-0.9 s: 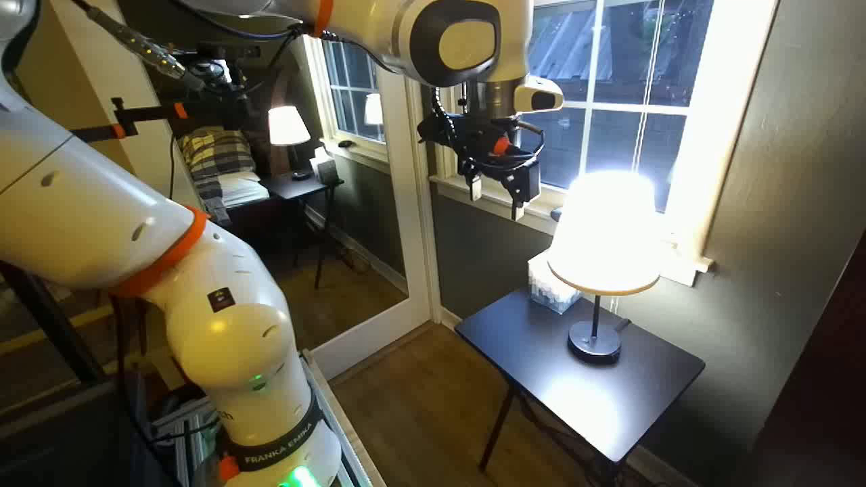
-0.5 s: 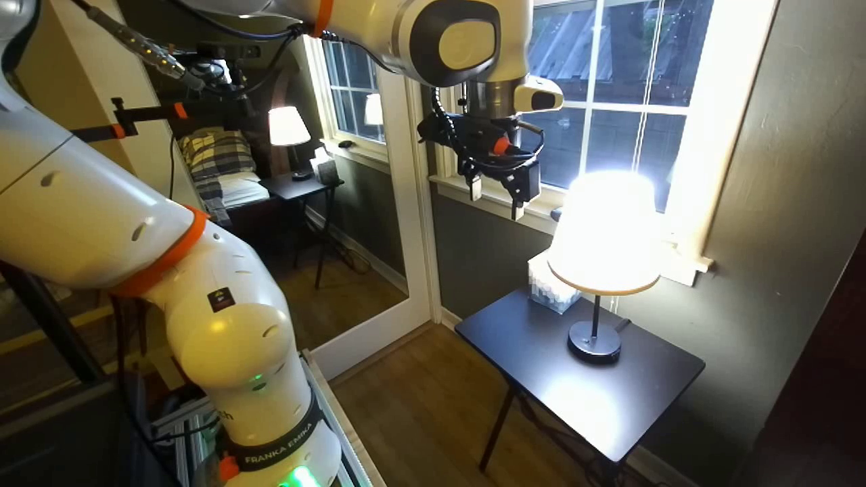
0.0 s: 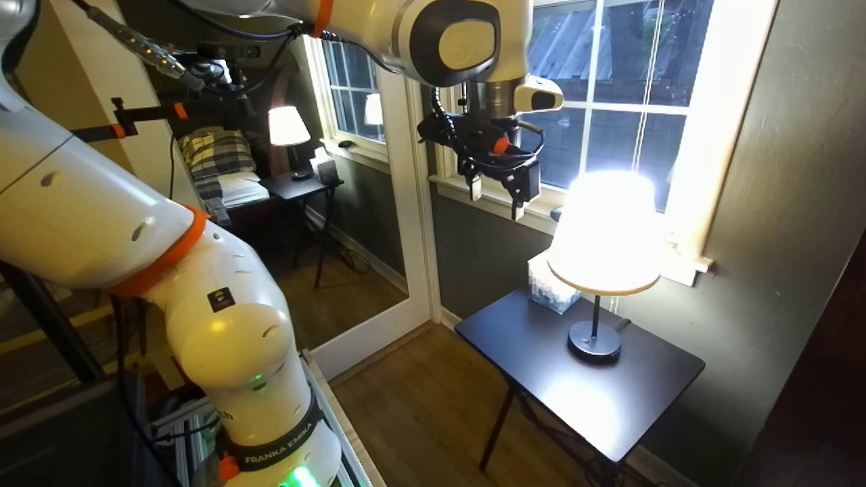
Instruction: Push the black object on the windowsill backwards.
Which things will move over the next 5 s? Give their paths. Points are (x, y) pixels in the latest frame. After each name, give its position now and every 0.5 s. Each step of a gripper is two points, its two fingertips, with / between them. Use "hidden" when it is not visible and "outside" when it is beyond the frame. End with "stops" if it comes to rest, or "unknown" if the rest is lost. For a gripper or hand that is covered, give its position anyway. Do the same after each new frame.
gripper: (518, 218)/(479, 201) (517, 218)/(477, 204) (533, 211)/(491, 205) (539, 217)/(500, 216) (560, 205)/(523, 209) (557, 208)/(524, 212) (559, 207)/(526, 211) (566, 206)/(533, 210) stops

